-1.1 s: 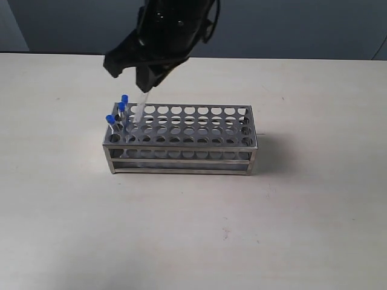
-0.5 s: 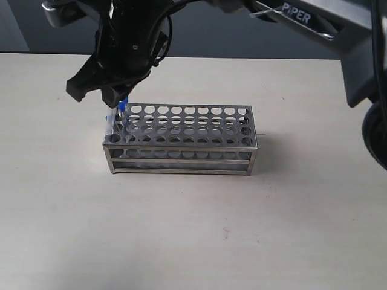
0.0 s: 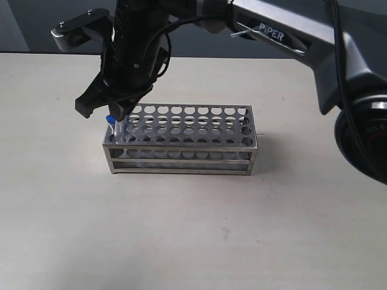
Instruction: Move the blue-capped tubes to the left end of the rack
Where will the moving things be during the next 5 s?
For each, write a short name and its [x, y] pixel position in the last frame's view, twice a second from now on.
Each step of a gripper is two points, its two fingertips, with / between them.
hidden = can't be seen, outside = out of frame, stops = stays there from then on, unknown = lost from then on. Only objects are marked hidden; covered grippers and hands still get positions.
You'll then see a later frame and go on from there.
blue-capped clear tube: [119, 128] [113, 130] [107, 131] [108, 133] [109, 141] [111, 146] [114, 146] stops
robot's right gripper: [114, 118]/[121, 113] [107, 128]/[114, 123] [89, 124]/[96, 119] [90, 128]/[97, 123] [95, 134]/[102, 129] [91, 132]/[103, 123] [100, 71]/[114, 62] outside [305, 10]/[305, 10] outside outside

